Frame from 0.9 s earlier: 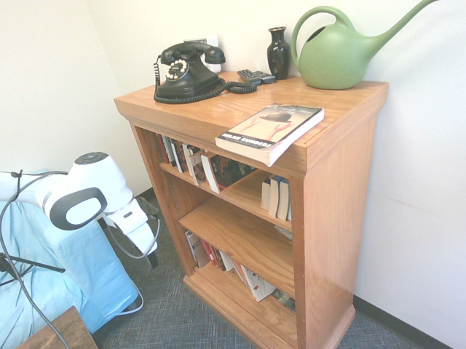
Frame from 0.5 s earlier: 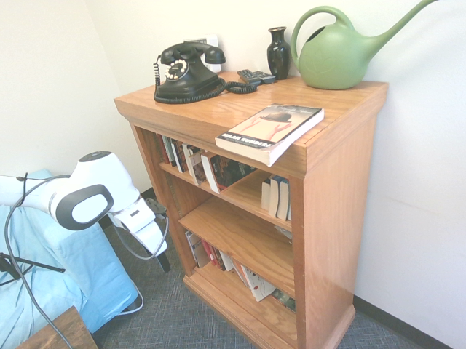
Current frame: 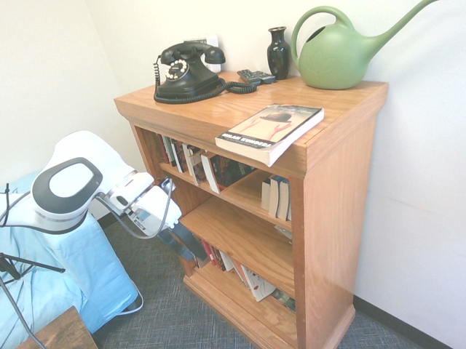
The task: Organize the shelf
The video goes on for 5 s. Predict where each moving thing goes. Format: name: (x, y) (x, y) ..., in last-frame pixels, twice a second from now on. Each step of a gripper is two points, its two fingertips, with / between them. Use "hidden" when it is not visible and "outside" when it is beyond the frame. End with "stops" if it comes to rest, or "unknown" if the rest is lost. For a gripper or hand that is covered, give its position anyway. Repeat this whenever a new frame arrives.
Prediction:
Milan Kundera paperback book: (271, 132) (271, 132) (271, 132) (273, 132) (275, 132) (274, 132) (272, 132) (243, 148) (183, 204) (177, 216) (194, 206)
gripper: (203, 254)/(190, 256) (209, 182)/(208, 212) (233, 139)/(235, 173) (264, 116)/(263, 150) (266, 116)/(266, 151) (263, 124)/(262, 144) (263, 133)/(262, 136) (235, 143)/(235, 146) (167, 211)/(166, 211) (168, 220)/(166, 221) (194, 206)/(193, 206)

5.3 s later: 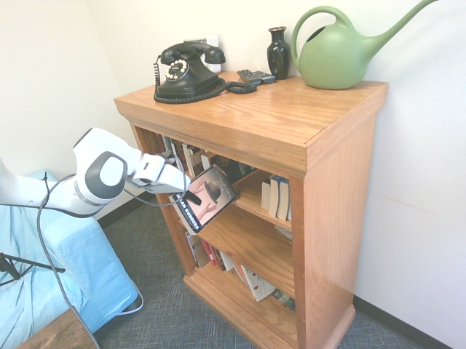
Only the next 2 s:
Milan Kundera paperback book: (204, 199) (210, 189) (219, 183) (222, 179) (221, 179)
gripper: (197, 201)/(196, 201) (204, 192)/(203, 192) (215, 185)/(214, 185) stops

